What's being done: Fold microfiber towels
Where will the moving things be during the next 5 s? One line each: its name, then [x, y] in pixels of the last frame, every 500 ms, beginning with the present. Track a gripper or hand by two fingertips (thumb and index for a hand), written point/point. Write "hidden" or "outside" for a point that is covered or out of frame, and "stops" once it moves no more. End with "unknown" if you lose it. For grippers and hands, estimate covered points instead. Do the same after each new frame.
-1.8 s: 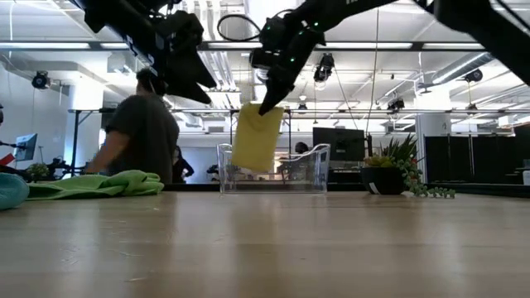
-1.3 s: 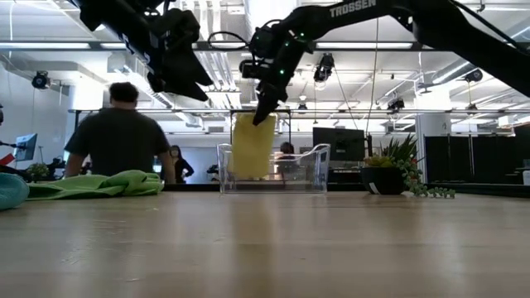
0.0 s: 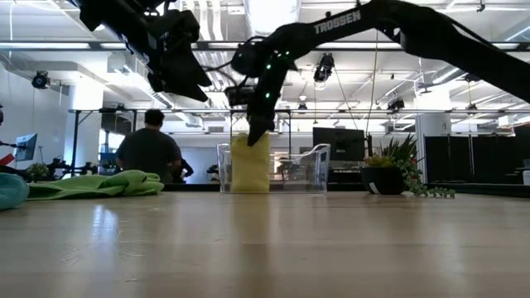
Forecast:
yellow microfiber towel: [250, 163] [246, 161] [248, 163] [249, 164] [249, 165] [249, 167] [251, 175] stops
black rectangular device: hidden hidden hidden hidden hidden hidden hidden [431, 35] [418, 47] [389, 51] hidden
human hand: outside outside outside outside outside outside outside outside [497, 131]/[513, 83] [468, 128]/[487, 80] outside
robot's left gripper: [206, 101]/[210, 89] [206, 100]/[210, 88] [207, 101]/[210, 89] [206, 101]/[210, 89] [206, 101]/[210, 89] [206, 102]/[210, 89] [206, 102]/[210, 90] [202, 138]/[215, 128] [210, 134]/[220, 124] stops
robot's right gripper: [249, 143]/[249, 142] [245, 142]/[245, 142] [243, 143]/[243, 144] [251, 120]/[253, 123] [251, 139]/[252, 141] [246, 144]/[247, 145] [254, 152]/[255, 152] [276, 166]/[276, 166] [275, 182]/[275, 182] [263, 179]/[264, 179] [266, 172]/[267, 172]

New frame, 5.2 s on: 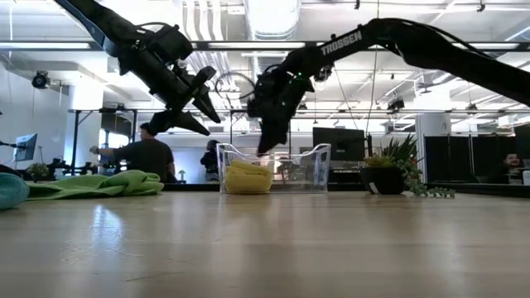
robot's left gripper: [209, 134]/[219, 125] [210, 133]/[220, 123] [211, 132]/[221, 122] [212, 131]/[221, 122] [211, 132]/[221, 122] [212, 128]/[221, 118] [214, 158]/[225, 148] [220, 159]/[231, 150] [222, 153]/[233, 144] [213, 118]/[220, 107] [160, 50]/[163, 31]
robot's right gripper: [255, 153]/[255, 154] [237, 150]/[237, 150] [238, 165]/[238, 165] [234, 164]/[234, 164] [238, 167]/[238, 167] [237, 149]/[237, 149] [264, 157]/[264, 157] [272, 122]/[272, 122] [287, 58]/[287, 58] [314, 29]/[314, 29] [313, 51]/[313, 51]

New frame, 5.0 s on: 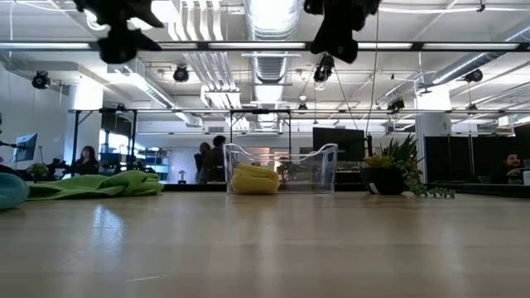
green microfiber towel: [99, 186] [99, 186] [99, 186] [99, 186] [99, 186] [107, 182] [131, 164] [163, 134] [197, 100] [238, 44] [258, 40]
robot's left gripper: [160, 50]/[163, 31] [117, 95]/[120, 81] [130, 145]/[143, 145] [157, 162]/[169, 161] [144, 172]/[156, 173] [148, 171]/[148, 171] [160, 105]/[160, 105] [170, 49]/[170, 49] [204, 4]/[204, 4] outside outside
robot's right gripper: [313, 51]/[313, 51] outside outside [315, 0]/[315, 0] [316, 3]/[316, 3] outside outside outside outside outside outside

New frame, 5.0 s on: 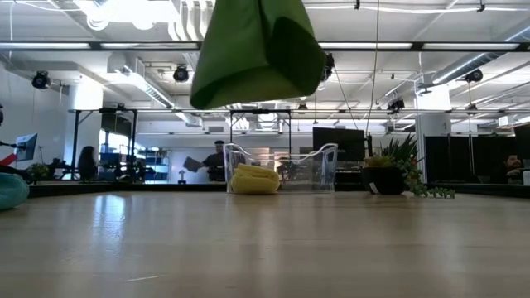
green microfiber towel: [258, 40] [251, 28] [226, 18] [256, 41] [243, 65] [246, 73] [256, 76] [258, 78] [257, 79] [252, 83] [251, 86]

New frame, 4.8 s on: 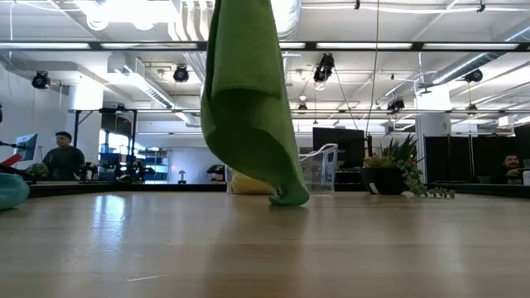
green microfiber towel: [249, 84] [253, 89] [274, 84] [291, 91] [296, 97] [305, 87] [315, 74] [325, 58] [324, 53] [321, 49] [304, 37]
robot's left gripper: outside outside outside [271, 10]/outside [273, 54]/[281, 18] [275, 109]/[287, 92] [285, 82]/[307, 78] [293, 62]/[317, 66] [291, 65]/[315, 69] [283, 64]/[305, 67] [271, 39]/[275, 40]

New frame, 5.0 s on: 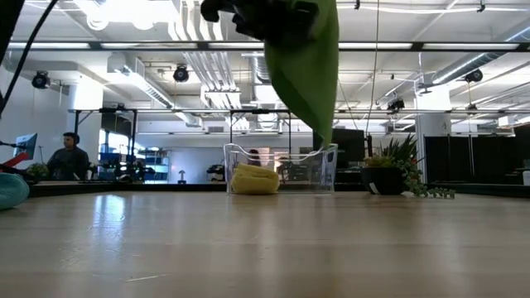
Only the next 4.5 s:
green microfiber towel: [304, 37] [253, 15] [236, 10] [202, 6] [201, 10] [273, 66] [320, 108] [310, 108] [284, 105] [289, 105]
robot's left gripper: [271, 39]/[275, 40] [227, 11]/[228, 12] outside outside outside outside [203, 21]/[201, 13] outside [265, 3]/outside outside

